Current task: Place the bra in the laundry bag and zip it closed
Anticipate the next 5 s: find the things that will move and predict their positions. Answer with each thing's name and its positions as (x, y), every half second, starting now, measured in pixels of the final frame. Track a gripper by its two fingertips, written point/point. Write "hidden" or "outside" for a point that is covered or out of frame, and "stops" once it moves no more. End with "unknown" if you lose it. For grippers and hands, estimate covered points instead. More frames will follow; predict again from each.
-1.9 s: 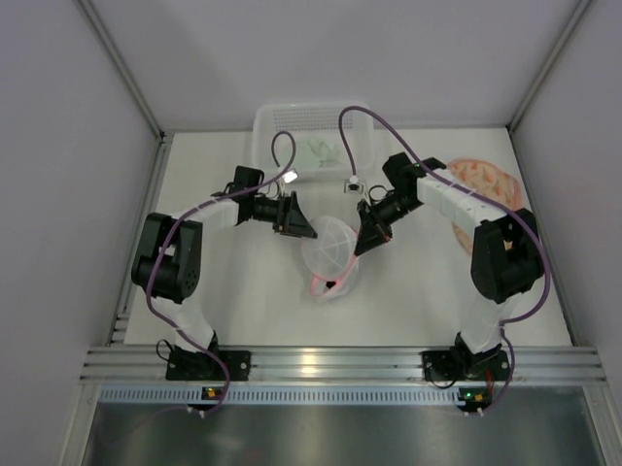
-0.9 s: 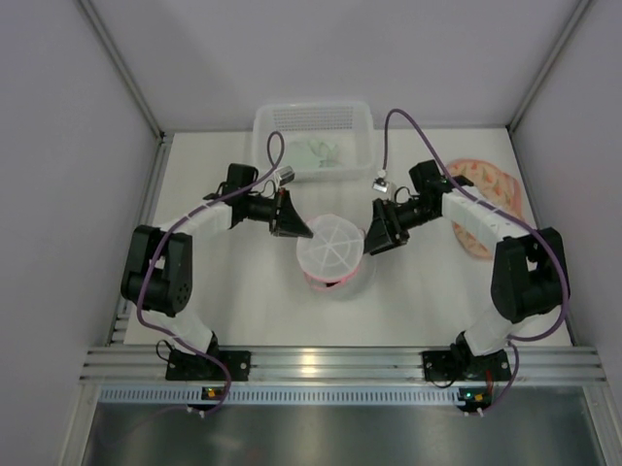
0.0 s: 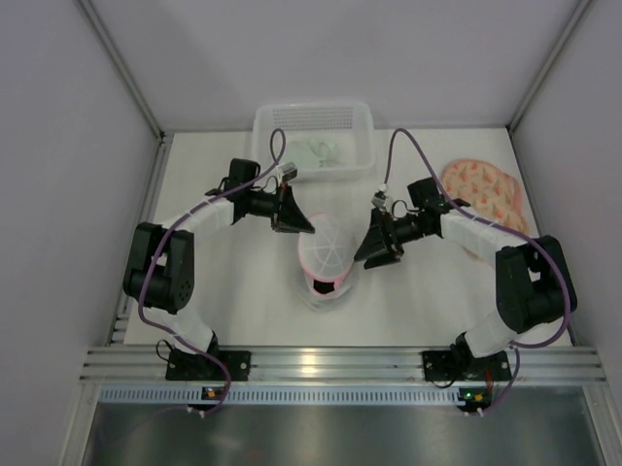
robot's left gripper: (315, 230)/(315, 230) (315, 235)/(315, 235) (309, 228)/(309, 228) (306, 236)/(309, 236) (307, 229)/(310, 250) (336, 295)/(328, 307) (340, 310)/(328, 320) (342, 312)/(332, 319) (338, 310)/(338, 310) (333, 313)/(333, 313) (324, 318)/(324, 318)
robot's right gripper: (355, 258)/(365, 265) (332, 254)/(339, 260) (339, 256)/(340, 257) (341, 256)/(341, 256) (338, 250)/(338, 250) (344, 267)/(344, 267) (344, 273)/(344, 273) (343, 276)/(343, 276) (342, 276)/(342, 276) (343, 277)/(343, 277) (339, 263)/(339, 263)

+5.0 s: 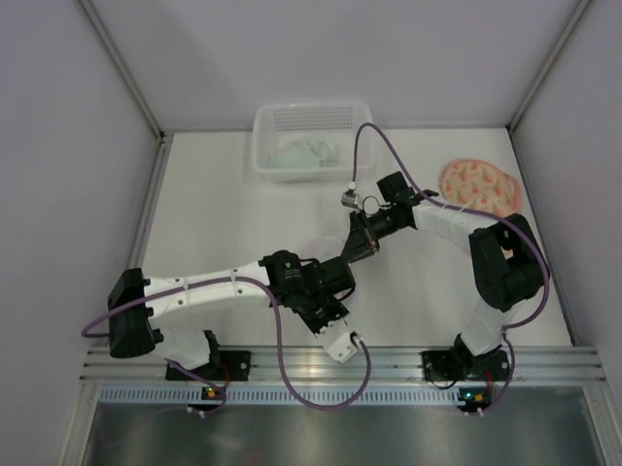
round white mesh laundry bag with pink zipper: (326, 270) (328, 275) (329, 278) (329, 279) (329, 278) (330, 278) (331, 279) (330, 279) (333, 277) stops
robot's left gripper: (324, 318)/(324, 318) (343, 306)/(343, 306) (357, 300)/(357, 300) (347, 312)/(347, 312) (342, 317)/(342, 317) (356, 299)/(356, 299) (359, 291)/(359, 291) (351, 306)/(351, 306) (349, 312)/(349, 312) (356, 302)/(356, 302) (362, 294)/(362, 294)
robot's right gripper: (339, 262)/(339, 263) (359, 242)/(365, 243) (353, 272)/(359, 273) (349, 252)/(349, 252) (348, 250)/(359, 250) (372, 243)/(383, 248) (354, 275)/(360, 277) (355, 266)/(355, 266) (354, 262)/(363, 264) (370, 259)/(384, 263) (356, 271)/(368, 276)

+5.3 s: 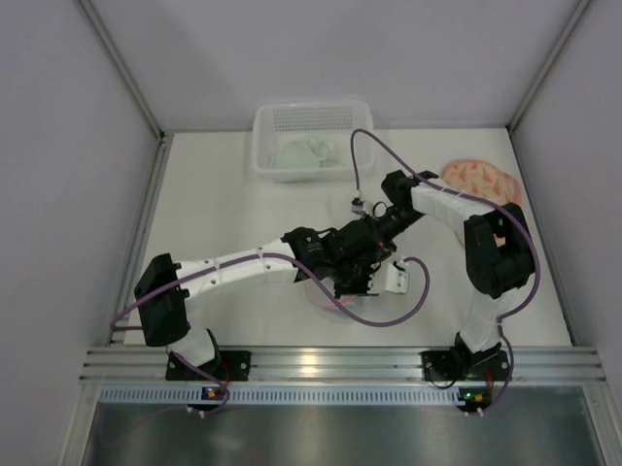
round white mesh laundry bag with pink zipper: (336, 278) (333, 272) (334, 271) (335, 272) (334, 270) (333, 269) (335, 268) (336, 268) (336, 266) (336, 262) (338, 261)
robot's left gripper: (364, 295)/(364, 295) (352, 306)/(352, 306) (356, 294)/(356, 294) (365, 287)/(365, 287) (363, 291)/(363, 291) (352, 305)/(352, 305) (365, 279)/(365, 279) (369, 274)/(369, 274) (356, 297)/(356, 297) (361, 290)/(361, 290) (366, 281)/(366, 281)
robot's right gripper: (357, 271)/(358, 271) (350, 249)/(350, 249) (363, 234)/(373, 237) (357, 265)/(364, 269) (357, 257)/(357, 257) (351, 236)/(356, 239) (364, 253)/(374, 258) (360, 261)/(360, 261) (355, 244)/(355, 244) (365, 235)/(373, 239) (362, 259)/(369, 263)

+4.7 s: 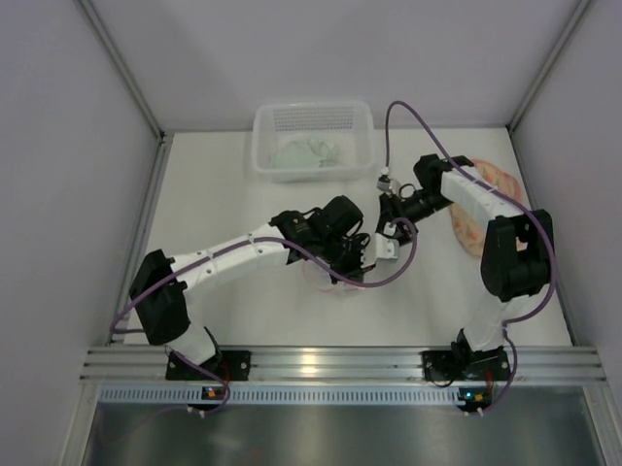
round white mesh laundry bag with pink zipper: (335, 260) (338, 261) (336, 260) (336, 260) (336, 259) (338, 259) (343, 259) (350, 260) (349, 260) (275, 208) (230, 159)
robot's left gripper: (362, 283)/(362, 283) (366, 282)/(366, 282) (357, 288)/(357, 288) (353, 290)/(353, 290) (349, 292)/(349, 292) (355, 255)/(356, 275) (321, 242)/(328, 259) (312, 250)/(323, 257) (329, 256)/(329, 256) (243, 215)/(243, 215) (206, 157)/(206, 157)
robot's right gripper: (371, 248)/(378, 252) (360, 261)/(363, 263) (360, 260)/(360, 260) (361, 261)/(361, 261) (362, 261)/(362, 261) (366, 262)/(366, 262) (374, 266)/(374, 266) (382, 268)/(382, 268) (377, 259)/(383, 258) (403, 221)/(425, 219) (415, 216)/(440, 208)

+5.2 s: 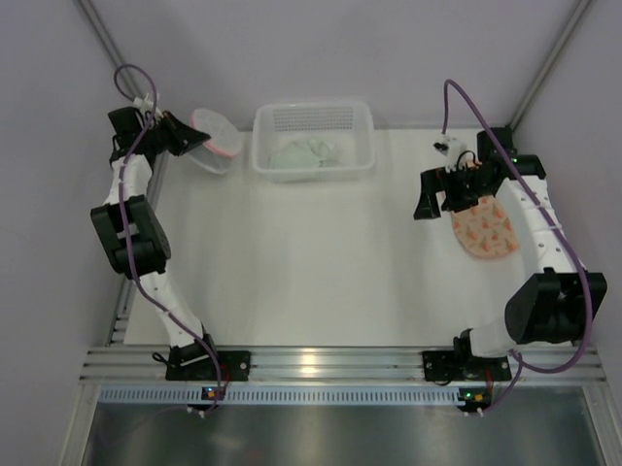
round white mesh laundry bag with pink zipper: (214, 142) (223, 151) (223, 161) stops
peach patterned bra laundry bag: (484, 207) (484, 207) (484, 207) (484, 207) (484, 207) (484, 207) (484, 207) (484, 207) (486, 207) (472, 219) (442, 240)
robot's left gripper: (209, 136)/(209, 136) (218, 163)/(220, 160) (190, 183)/(208, 171) (142, 163)/(180, 167) (165, 196)/(198, 201) (173, 201)/(202, 202) (178, 202)/(206, 201) (180, 202)/(207, 201) (180, 202)/(207, 201) (181, 204)/(209, 202) (182, 207)/(210, 205)
robot's right gripper: (415, 216)/(441, 208) (416, 218)/(443, 211) (433, 209)/(462, 202) (462, 201)/(497, 194) (493, 214)/(519, 216) (510, 209)/(526, 210) (512, 219)/(524, 219) (515, 221)/(522, 221) (519, 221)/(519, 221) (502, 203)/(502, 203) (400, 254)/(400, 254)

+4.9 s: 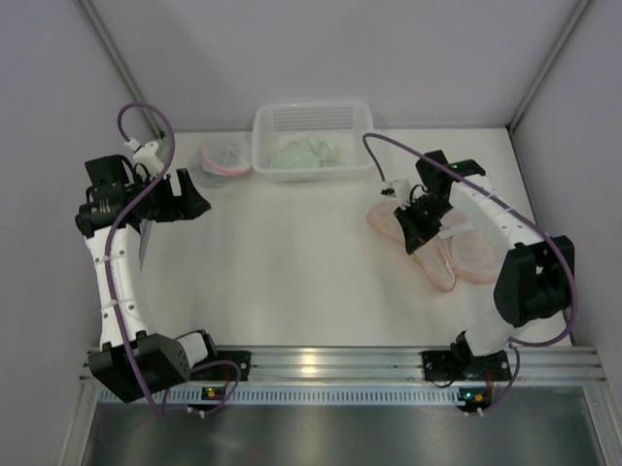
peach patterned bra laundry bag: (445, 239) (419, 247) (398, 254) (398, 254) (399, 254) (391, 253) (363, 251) (348, 253) (338, 260) stops
robot's left gripper: (182, 207)/(209, 205) (185, 211)/(212, 208) (233, 229)/(253, 232) (306, 250)/(322, 261) (338, 252)/(353, 262) (300, 256)/(316, 264) (296, 236)/(312, 246) (300, 249)/(315, 257) (281, 261)/(298, 271) (268, 207)/(291, 224) (264, 167)/(289, 185)
robot's right gripper: (409, 251)/(409, 251) (341, 261)/(344, 258) (386, 220)/(402, 212) (452, 241)/(471, 236) (452, 252)/(469, 248) (421, 262)/(436, 256) (390, 265)/(403, 258) (381, 265)/(394, 255) (373, 272)/(385, 261) (371, 248)/(392, 228) (402, 204)/(429, 191)

